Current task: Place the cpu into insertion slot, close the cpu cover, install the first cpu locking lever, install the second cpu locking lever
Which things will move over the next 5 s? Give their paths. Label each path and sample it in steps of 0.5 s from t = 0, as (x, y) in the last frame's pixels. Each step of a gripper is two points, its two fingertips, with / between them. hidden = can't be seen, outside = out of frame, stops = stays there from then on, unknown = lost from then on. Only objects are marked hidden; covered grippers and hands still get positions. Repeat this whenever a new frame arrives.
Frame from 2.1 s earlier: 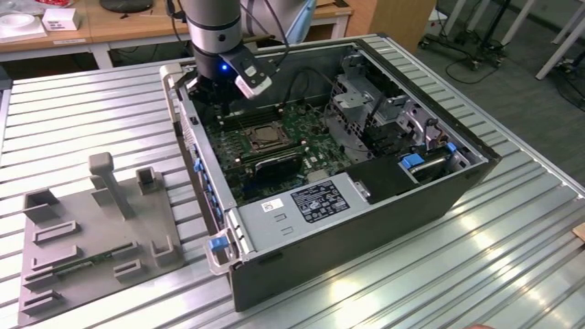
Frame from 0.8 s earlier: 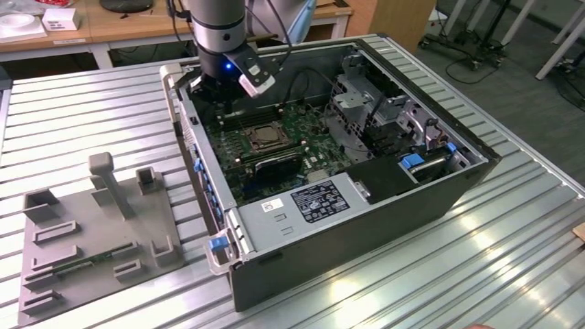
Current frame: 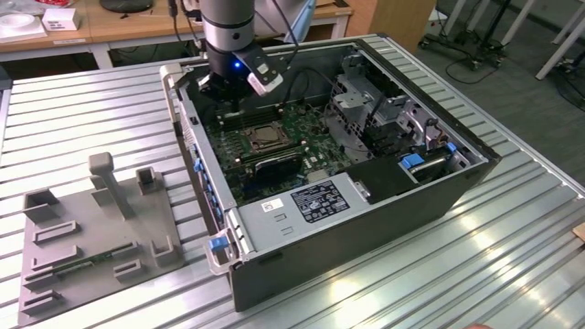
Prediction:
metal CPU locking lever: (241, 117) (243, 116) (246, 116) (250, 117) (254, 118) stops
gripper: (236, 113)/(236, 113) (239, 112)/(239, 112) (241, 111)/(241, 111) (243, 111)/(243, 111) (245, 110)/(245, 110) (245, 110)/(245, 110) (245, 111)/(245, 111) (247, 111)/(247, 112) stops

